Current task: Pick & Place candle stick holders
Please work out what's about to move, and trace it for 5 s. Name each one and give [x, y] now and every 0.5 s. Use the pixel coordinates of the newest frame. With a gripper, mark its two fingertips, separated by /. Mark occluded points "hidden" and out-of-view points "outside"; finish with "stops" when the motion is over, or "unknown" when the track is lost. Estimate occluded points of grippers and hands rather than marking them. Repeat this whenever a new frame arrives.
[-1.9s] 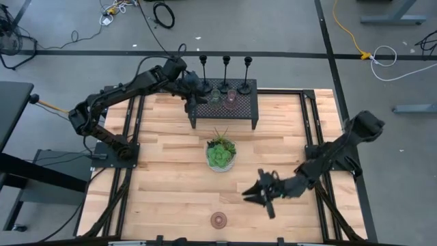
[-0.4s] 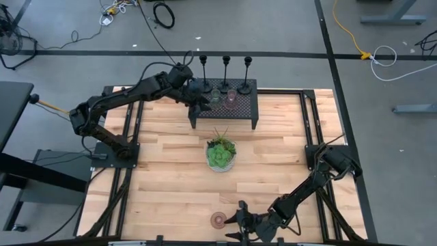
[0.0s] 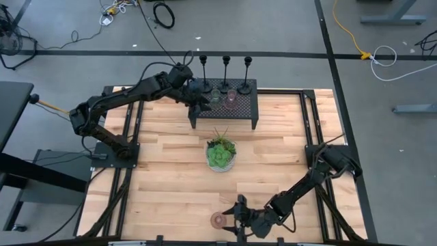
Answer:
pink glass candle holder: [218, 220] [218, 220] [218, 220] [222, 215] [226, 211] [236, 190] [242, 159] [242, 130] [241, 107] [243, 104] [244, 101]
robot's left gripper: [209, 103]/[211, 109] [209, 103]/[211, 109] [209, 103]/[211, 109] [210, 104]/[211, 109] [209, 104]/[210, 109] [208, 105]/[210, 110] [208, 105]/[210, 110] [209, 107]/[210, 112] [211, 113]/[212, 119] stops
robot's right gripper: [222, 229]/[223, 215] [217, 228]/[218, 215] [213, 229]/[214, 216] [213, 225]/[213, 219] [216, 220]/[216, 214] [230, 194]/[231, 187] [239, 157]/[241, 151] [238, 130]/[241, 125] [241, 107]/[245, 103] [242, 98]/[245, 93] [241, 99]/[244, 95]

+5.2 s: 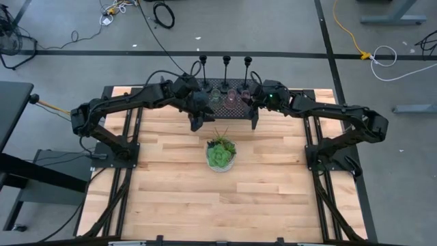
robot's left gripper: [214, 114]/[214, 120] [214, 114]/[214, 120] [214, 114]/[214, 120] [214, 114]/[214, 120] [214, 114]/[214, 120] [214, 113]/[214, 120] [198, 112]/[198, 119] [172, 129]/[171, 136] [171, 137]/[170, 143] [170, 130]/[171, 136] [170, 131]/[171, 137]
robot's right gripper: [241, 99]/[244, 95] [240, 100]/[243, 95] [240, 99]/[244, 94] [239, 99]/[245, 91] [248, 93]/[254, 84] [252, 127]/[254, 118] [259, 138]/[262, 128] [260, 145]/[262, 135] [261, 147]/[262, 138] stops

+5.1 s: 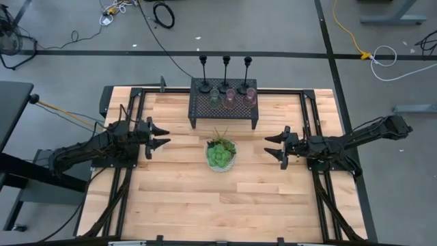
robot's left gripper: [171, 133]/[171, 139] [170, 150]/[168, 157] [170, 153]/[167, 160] [170, 153]/[167, 160] [170, 153]/[167, 160] [168, 159]/[165, 166] stops
robot's right gripper: [263, 148]/[264, 139] [271, 143]/[272, 134] [287, 134]/[285, 125] [287, 134]/[285, 125] [280, 131]/[283, 122] [275, 140]/[277, 131] stops

